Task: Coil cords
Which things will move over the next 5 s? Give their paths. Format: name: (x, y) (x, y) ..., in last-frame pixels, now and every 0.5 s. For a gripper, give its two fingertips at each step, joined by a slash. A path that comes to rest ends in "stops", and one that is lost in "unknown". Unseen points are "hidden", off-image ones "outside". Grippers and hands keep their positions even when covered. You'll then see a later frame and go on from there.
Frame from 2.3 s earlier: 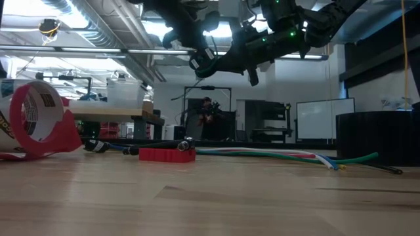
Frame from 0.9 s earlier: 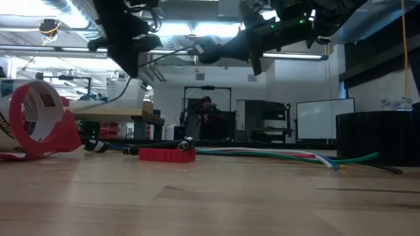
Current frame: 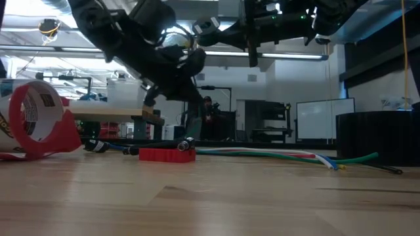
green cord: (195, 92) (195, 91) (195, 91) (195, 87) (192, 83) (194, 80) (196, 80) (194, 79) (191, 79) (191, 79) (207, 92)
black spool with white labels: (206, 32) (208, 32) (211, 32) (213, 29) (213, 26) (212, 25) (212, 25) (212, 25) (212, 22) (213, 23) (207, 37)
robot's left gripper: (200, 102)/(200, 102) (203, 109)/(206, 107) (190, 114)/(196, 112) (190, 97)/(194, 95) (191, 80)/(194, 79) (195, 76)/(197, 76) (195, 75)/(197, 74) (198, 70)/(200, 69) (196, 74)/(198, 73) (197, 73)/(197, 73) (213, 96)/(213, 96)
robot's right gripper: (216, 39)/(216, 39) (215, 36)/(215, 36) (216, 39)/(216, 39) (222, 35)/(222, 35) (222, 33)/(222, 33) (221, 33)/(221, 33) (221, 32)/(221, 33) (221, 32)/(221, 32) (221, 29)/(221, 29) (222, 29)/(222, 29) (216, 43)/(216, 43)

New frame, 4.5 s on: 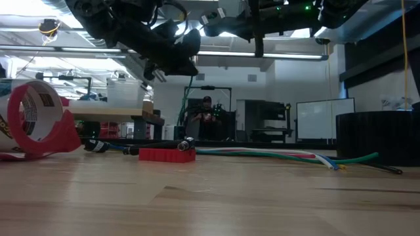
green cord: (191, 79) (207, 92) (228, 96) (220, 92) (204, 88) (208, 78) (192, 68) (179, 64) (177, 68) (176, 73) (179, 72)
black spool with white labels: (213, 23) (207, 37) (211, 48) (211, 55) (209, 63) (209, 64) (207, 61) (205, 56) (205, 50) (205, 44) (206, 43)
robot's left gripper: (197, 73)/(197, 73) (213, 96)/(213, 96) (235, 91)/(235, 91) (234, 83)/(234, 83) (222, 61)/(222, 61) (229, 47)/(229, 47) (207, 39)/(207, 39) (188, 54)/(188, 54) (175, 70)/(178, 70) (177, 80)/(180, 80) (176, 76)/(177, 76)
robot's right gripper: (222, 29)/(222, 29) (216, 43)/(216, 43) (216, 56)/(216, 56) (217, 64)/(217, 64) (218, 67)/(218, 67) (218, 68)/(218, 68) (218, 67)/(218, 67) (216, 63)/(216, 63) (215, 52)/(215, 52) (214, 49)/(214, 49) (215, 49)/(215, 49)

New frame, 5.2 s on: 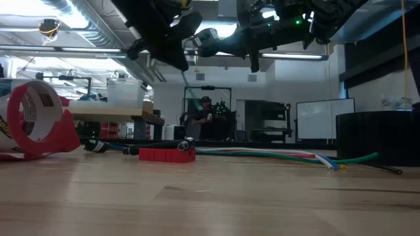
green cord: (183, 71) (200, 69) (217, 56) (225, 51) (225, 50) (218, 50) (211, 51) (207, 52) (203, 53) (200, 52) (198, 51)
black spool with white labels: (207, 43) (204, 31) (206, 36) (206, 42) (206, 50) (206, 53) (206, 54) (205, 54) (204, 53) stops
robot's left gripper: (185, 69)/(186, 69) (202, 71)/(202, 71) (222, 54)/(222, 54) (231, 44)/(231, 44) (232, 43)/(232, 43) (226, 41)/(226, 41) (216, 35)/(216, 35) (210, 40)/(210, 40) (199, 36)/(199, 36) stops
robot's right gripper: (215, 48)/(215, 48) (214, 37)/(214, 37) (215, 42)/(215, 42) (215, 49)/(215, 49) (217, 57)/(217, 57) (217, 60)/(217, 60) (217, 60)/(217, 60) (217, 62)/(217, 62) (216, 58)/(216, 58) stops

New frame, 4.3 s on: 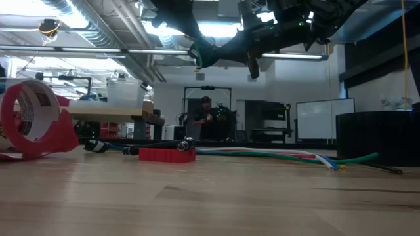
green cord: (201, 53) (199, 52) (197, 50) (195, 49) (191, 46) (184, 43) (180, 46) (181, 50) (185, 54) (193, 58) (200, 59)
black spool with white labels: (203, 52) (203, 51) (203, 50) (202, 49) (202, 49) (203, 49) (203, 46) stops
robot's left gripper: (198, 37)/(199, 37) (198, 37)/(199, 37) (195, 34)/(195, 34) (187, 38)/(187, 38) (185, 39)/(186, 39) (175, 46)/(176, 46) (172, 52)/(173, 51) (177, 60)/(178, 60) (186, 59)/(186, 59) (204, 67)/(204, 67) (208, 66)/(208, 66)
robot's right gripper: (216, 58)/(216, 58) (216, 58)/(216, 58) (216, 56)/(216, 57) (215, 55)/(215, 55) (215, 53)/(215, 53) (215, 53)/(215, 53) (215, 52)/(215, 52) (213, 47)/(213, 47) stops

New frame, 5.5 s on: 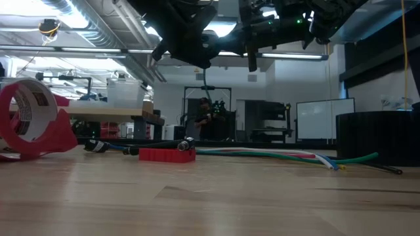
green cord: (205, 60) (205, 60) (205, 55) (208, 52) (211, 50) (213, 47) (216, 42) (217, 41) (217, 47) (217, 54) (217, 56)
black spool with white labels: (205, 45) (205, 44) (204, 39) (204, 37) (204, 34) (203, 31) (205, 34) (206, 38) (207, 48) (208, 56) (209, 58)
robot's left gripper: (207, 67)/(209, 66) (208, 66)/(209, 65) (208, 65)/(210, 64) (208, 65)/(210, 64) (208, 64)/(208, 64) (216, 54)/(216, 54) (224, 42)/(224, 42) (224, 44)/(224, 44) (226, 43)/(226, 43) (226, 44)/(227, 42) (227, 40)/(228, 39)
robot's right gripper: (214, 45)/(214, 45) (214, 45)/(214, 45) (214, 40)/(214, 40) (214, 31)/(214, 31) (214, 30)/(214, 30) (214, 31)/(214, 31) (214, 37)/(214, 37) (214, 39)/(214, 39) (215, 50)/(215, 50) (216, 55)/(216, 55) (216, 58)/(216, 58)

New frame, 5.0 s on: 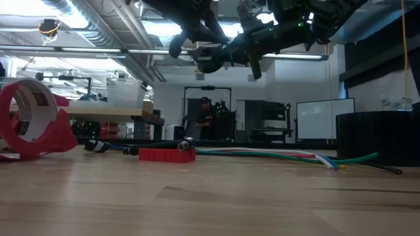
green cord: (217, 56) (215, 60) (215, 60) (220, 67) (224, 74) (227, 79) (227, 78) (225, 75) (219, 63) (215, 51) (214, 45)
black spool with white labels: (209, 58) (210, 62) (211, 62) (215, 69) (219, 76) (221, 80) (221, 79) (220, 75) (215, 64) (212, 50) (211, 44)
robot's left gripper: (227, 40)/(228, 39) (227, 40)/(227, 39) (228, 38)/(229, 37) (229, 39)/(229, 38) (220, 24)/(221, 22) (206, 45)/(207, 45) (196, 61)/(198, 60) (219, 35)/(223, 28) (225, 39)/(229, 32) (231, 35)/(234, 28) (235, 33)/(239, 25)
robot's right gripper: (216, 58)/(216, 58) (218, 63)/(218, 63) (218, 64)/(218, 64) (221, 71)/(221, 71) (228, 80)/(228, 80) (228, 79)/(228, 79) (227, 78)/(227, 78) (227, 76)/(227, 76) (223, 69)/(223, 69) (218, 51)/(218, 51) (216, 45)/(216, 45)

